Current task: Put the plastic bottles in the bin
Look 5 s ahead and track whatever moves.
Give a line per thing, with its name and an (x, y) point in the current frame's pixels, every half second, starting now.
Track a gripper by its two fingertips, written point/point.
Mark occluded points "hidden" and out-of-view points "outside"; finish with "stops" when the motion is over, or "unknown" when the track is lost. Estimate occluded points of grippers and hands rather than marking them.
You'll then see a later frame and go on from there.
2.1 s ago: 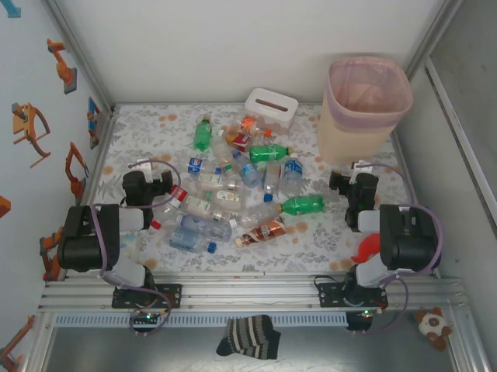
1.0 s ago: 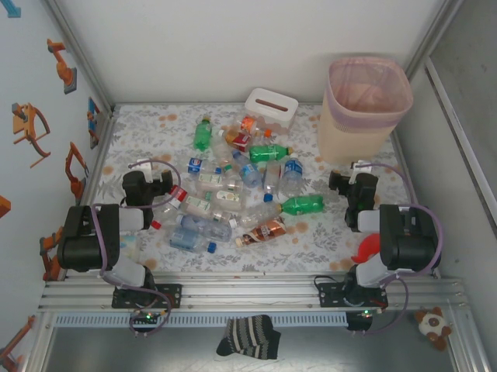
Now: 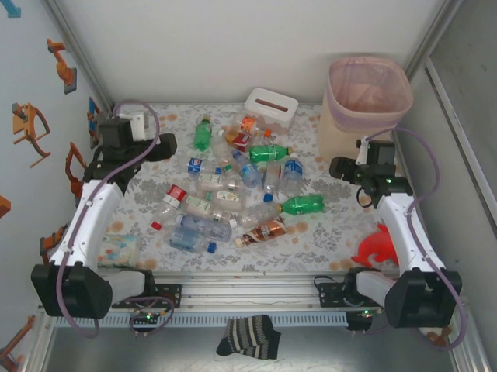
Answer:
clear water bottle with blue label: (291, 175) (291, 175) (291, 175) (291, 175) (293, 165) (305, 125) (332, 81) (353, 81) (351, 91) hidden hidden
robot's left gripper: (142, 141)/(170, 140) (149, 152)/(175, 153) (141, 149)/(168, 150) (132, 150)/(161, 150) (129, 150)/(158, 150) (125, 149)/(155, 148) stops
robot's right gripper: (335, 165)/(357, 170) (297, 170)/(317, 171) (284, 169)/(303, 170) (285, 173)/(302, 173) (287, 167)/(304, 168) (292, 124)/(311, 124) (324, 65)/(346, 66) (344, 70)/(364, 72) (335, 91)/(352, 92) (333, 111)/(349, 113) (328, 120)/(346, 122)

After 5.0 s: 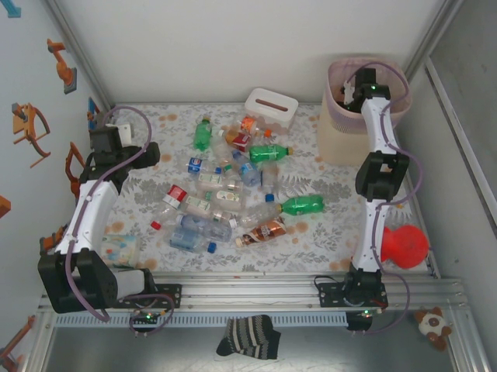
green soda bottle: (302, 205) (302, 205) (302, 205) (302, 205) (302, 205) (302, 205) (302, 205) (302, 205) (303, 206) (305, 204) (307, 170)
robot's left gripper: (123, 152)/(152, 149) (124, 152)/(153, 149) (128, 151)/(156, 148) (137, 146)/(164, 144) stops
robot's right gripper: (328, 120)/(347, 122) (335, 105)/(355, 107) (350, 89)/(372, 92) (332, 126)/(354, 129) (308, 190)/(322, 173) (301, 208)/(305, 188) (293, 212)/(296, 191) (296, 220)/(299, 201) (295, 218)/(299, 203) (297, 212)/(302, 200) (295, 179)/(305, 168)

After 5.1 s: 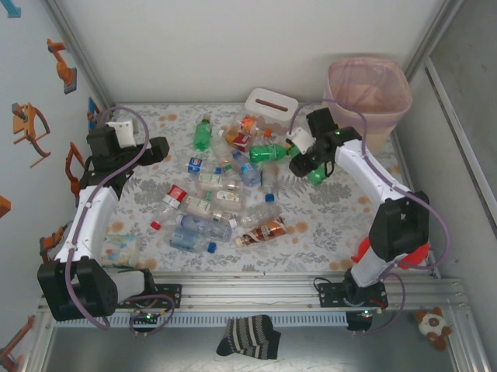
green soda bottle: (308, 163) (318, 117) (360, 76) (374, 77) (372, 92) hidden hidden hidden hidden hidden hidden
robot's right gripper: (295, 169)/(307, 159) (304, 119)/(321, 112) (347, 72)/(367, 71) (364, 74)/(382, 76) (363, 91)/(379, 92) (359, 111)/(377, 111) (361, 104)/(383, 105) (368, 77)/(392, 79) (317, 111)/(338, 111) (279, 147)/(300, 149) (262, 162)/(282, 164)

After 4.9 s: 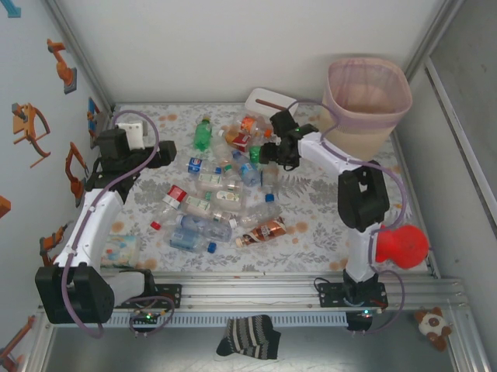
clear bottle with blue cap: (269, 180) (269, 180) (270, 180) (273, 177) (282, 162) (310, 121) (344, 74) (362, 77) (358, 86) hidden hidden
robot's right gripper: (264, 160)/(284, 162) (260, 170)/(278, 172) (262, 170)/(278, 171) (265, 167)/(280, 169) (273, 151)/(289, 152) (298, 104)/(316, 106) (350, 49)/(366, 59) (378, 57)/(386, 73) (372, 85)/(375, 100) (367, 93)/(370, 115) (377, 78)/(381, 103)

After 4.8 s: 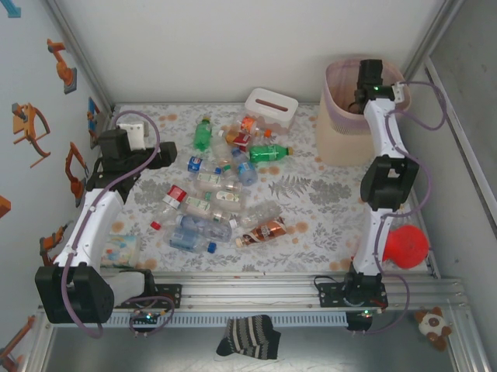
robot's right gripper: (369, 90)/(373, 113) (384, 61)/(392, 86) (338, 72)/(357, 82) (283, 148)/(295, 130) (276, 222)/(272, 201) (266, 235)/(260, 216) (265, 242)/(259, 225) (266, 244)/(260, 227) (267, 245)/(261, 229) stops

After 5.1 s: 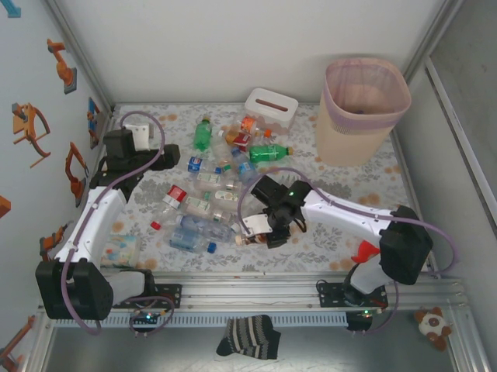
brown coffee bottle: (264, 235) (262, 226) (265, 181) (298, 132) (340, 83) (357, 68) (352, 84) (347, 100) hidden hidden hidden
robot's left gripper: (147, 149)/(174, 150) (147, 149)/(174, 150) (149, 149)/(177, 150) (149, 148)/(176, 150) (149, 148)/(176, 150) (149, 148)/(177, 150) (149, 148)/(177, 150) (150, 149)/(178, 151) (151, 149)/(178, 151) (151, 154)/(179, 153) (150, 182)/(178, 182)
robot's right gripper: (268, 243)/(264, 229) (264, 234)/(261, 219) (265, 198)/(268, 184) (288, 131)/(299, 124) (331, 74)/(344, 74) (350, 73)/(361, 76) (339, 101)/(350, 104) (338, 107)/(350, 110) (340, 99)/(358, 103) (354, 75)/(375, 79) (325, 100)/(344, 101)

